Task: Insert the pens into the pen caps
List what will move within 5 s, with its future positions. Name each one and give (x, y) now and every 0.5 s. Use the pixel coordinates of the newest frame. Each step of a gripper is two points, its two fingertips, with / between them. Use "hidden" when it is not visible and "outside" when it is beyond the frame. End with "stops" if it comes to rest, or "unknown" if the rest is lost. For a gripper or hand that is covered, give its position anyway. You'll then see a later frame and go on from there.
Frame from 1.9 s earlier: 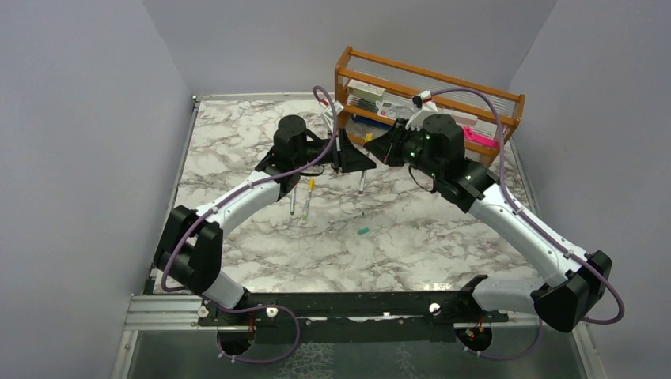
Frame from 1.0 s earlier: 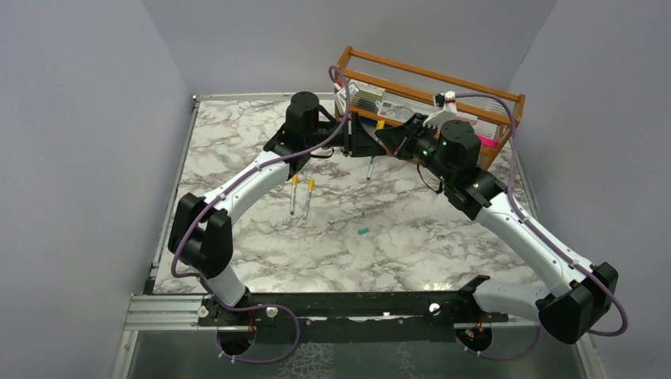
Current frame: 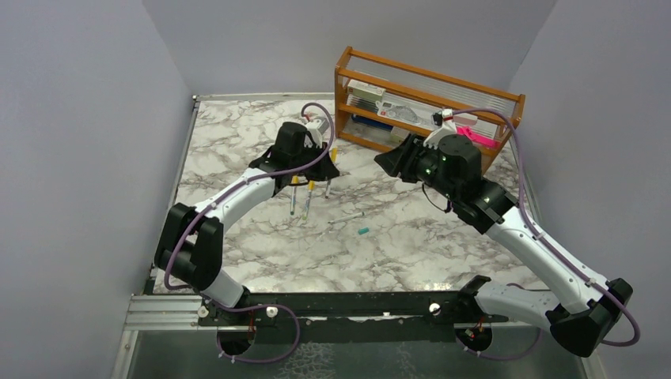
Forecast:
white pen with dark end: (330, 177) (325, 188) (319, 198) (316, 205) stops
yellow pen cap: (333, 154) (328, 166) (323, 179) (320, 187) stops
white pen with teal end: (347, 218) (347, 218) (347, 218) (347, 218) (347, 218) (347, 218) (348, 218) (348, 208) (344, 182) (340, 155) (339, 154)
robot's left gripper: (337, 173)/(338, 173) (315, 194)/(316, 194) (313, 198)/(316, 198) (313, 196)/(319, 197) (324, 164)/(329, 165) (318, 168)/(323, 168) (315, 165)/(319, 165) (315, 155)/(320, 153) (323, 140)/(332, 135) (328, 139)/(336, 134) (340, 142)/(346, 140)
robot's right gripper: (378, 157)/(388, 159) (377, 165)/(388, 167) (375, 173)/(386, 175) (363, 191)/(375, 192) (343, 204)/(363, 194) (335, 224)/(351, 210) (346, 219)/(351, 215) (354, 218)/(355, 217) (347, 175)/(349, 175) (340, 155)/(342, 154) (337, 154)/(338, 154)

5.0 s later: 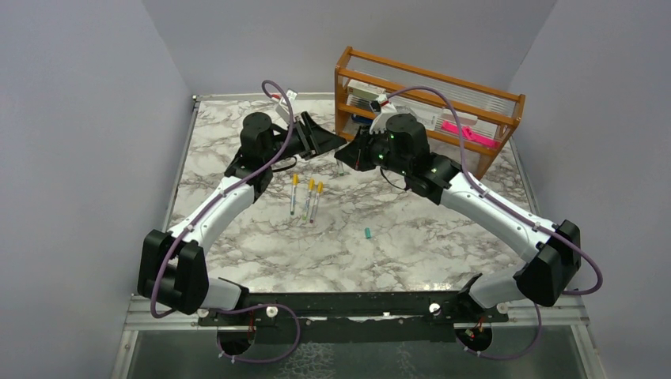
white pen with teal end: (339, 154) (339, 151) (342, 140) (339, 140) (337, 140) (334, 140) (334, 147) (333, 150) (333, 151) (332, 153) (344, 164)
teal pen cap: (367, 232) (367, 232) (367, 232) (367, 232) (367, 232) (367, 232) (367, 232) (367, 232) (368, 234) (366, 222) (367, 170)
robot's left gripper: (340, 142)/(346, 140) (345, 140)/(346, 140) (347, 131)/(348, 131) (346, 137)/(349, 135) (346, 137)/(347, 137) (343, 138)/(343, 138) (341, 148)/(342, 147) (341, 149)/(341, 149) (340, 150)/(341, 150) (339, 153)/(340, 153) (347, 158)/(347, 158)
robot's right gripper: (337, 154)/(338, 154) (333, 154)/(342, 152) (342, 162)/(344, 162) (340, 159)/(342, 159) (339, 158)/(351, 157) (375, 218)/(394, 217) (370, 227)/(385, 225) (365, 227)/(379, 226) (364, 230)/(373, 229) (367, 223)/(369, 223) (372, 162)/(373, 162)

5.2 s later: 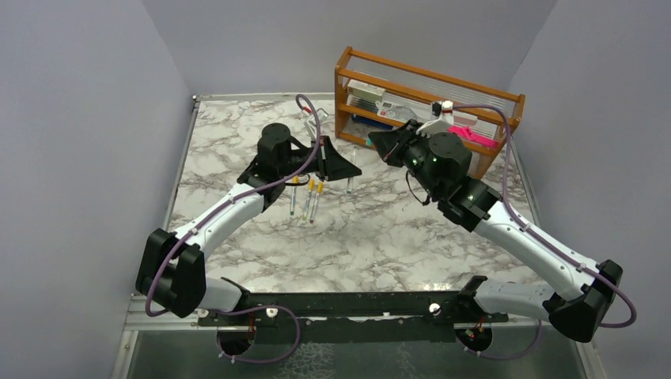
white pen with teal end: (351, 172) (357, 170) (360, 168) (360, 168) (360, 168) (363, 170) (364, 170) (367, 169) (372, 152) (370, 106) (367, 124)
teal pen cap: (369, 141) (368, 136) (365, 136) (364, 139) (365, 143) (368, 147) (368, 147) (372, 147) (376, 130) (370, 82) (369, 101)
robot's left gripper: (360, 170)/(361, 170) (368, 166)/(369, 167) (370, 167)/(370, 168) (370, 167)/(370, 168) (369, 168)/(370, 168) (372, 167)/(372, 168) (372, 167)/(372, 168) (376, 166)/(377, 166) (382, 158)/(383, 158) (380, 96)/(381, 96) (376, 124)/(377, 124)
robot's right gripper: (373, 133)/(375, 133) (370, 125)/(372, 125) (367, 127)/(369, 128) (367, 129)/(369, 129) (366, 133)/(368, 133) (368, 139)/(370, 140) (366, 140)/(368, 140) (372, 143)/(374, 143) (378, 136)/(380, 137) (365, 189)/(366, 189) (375, 152)/(384, 153)

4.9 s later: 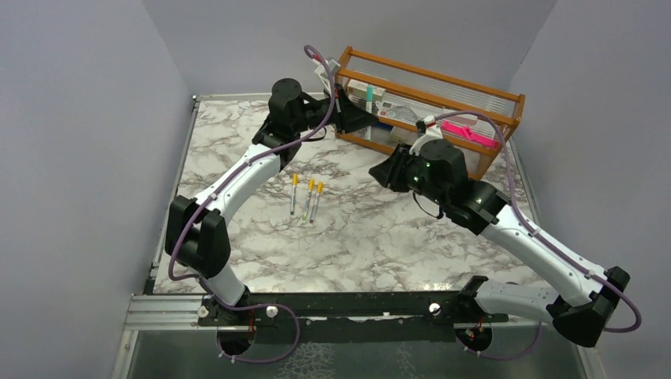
white pen with teal end: (368, 116) (365, 133) (363, 144) (363, 148) (363, 148) (364, 148) (372, 145) (376, 146) (376, 149) (371, 154) (349, 172)
teal pen cap: (369, 93) (369, 110) (368, 122) (368, 126) (368, 128) hidden hidden hidden hidden hidden (355, 151)
robot's left gripper: (378, 118)/(378, 118) (375, 138)/(375, 139) (373, 146)/(373, 146) (374, 147)/(374, 148) (374, 147)/(374, 148) (374, 146)/(374, 147) (382, 141)/(382, 142) (386, 143)/(386, 144) (384, 149)/(384, 149) (383, 156)/(383, 157) (356, 171)/(356, 171)
robot's right gripper: (372, 168)/(378, 169) (373, 106)/(389, 107) (364, 107)/(376, 105) (360, 110)/(372, 107) (360, 115)/(367, 114) (362, 117)/(365, 116) (372, 116)/(375, 115) (377, 119)/(380, 119) (375, 129)/(378, 129) (379, 132)/(382, 133) (386, 151)/(406, 155)

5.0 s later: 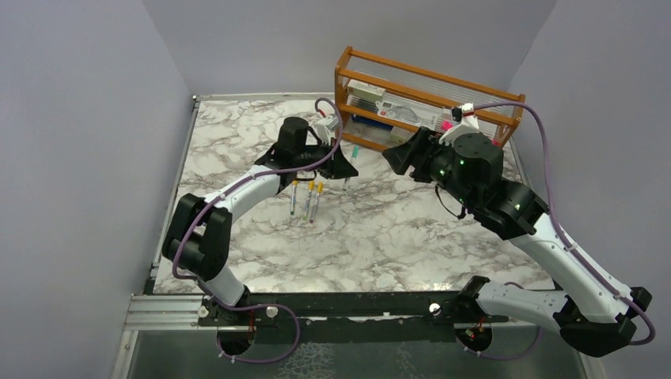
white pen with teal end: (349, 172) (323, 192) (321, 201) stops
teal pen cap: (355, 151) (328, 174) (325, 184) stops
robot's left gripper: (356, 171)/(357, 171) (325, 193)/(326, 194) (321, 200)/(325, 200) (324, 200)/(330, 200) (329, 158)/(337, 160) (333, 158)/(341, 161) (335, 155)/(344, 157) (337, 155)/(346, 156) (334, 159)/(342, 159) (344, 166)/(352, 165) (348, 170)/(356, 169)
robot's right gripper: (386, 151)/(406, 155) (383, 170)/(403, 173) (384, 174)/(404, 178) (388, 182)/(408, 186) (370, 178)/(400, 177) (371, 165)/(400, 167) (388, 161)/(416, 155) (380, 167)/(409, 159) (386, 178)/(416, 178) (403, 176)/(432, 182) (401, 177)/(432, 182)

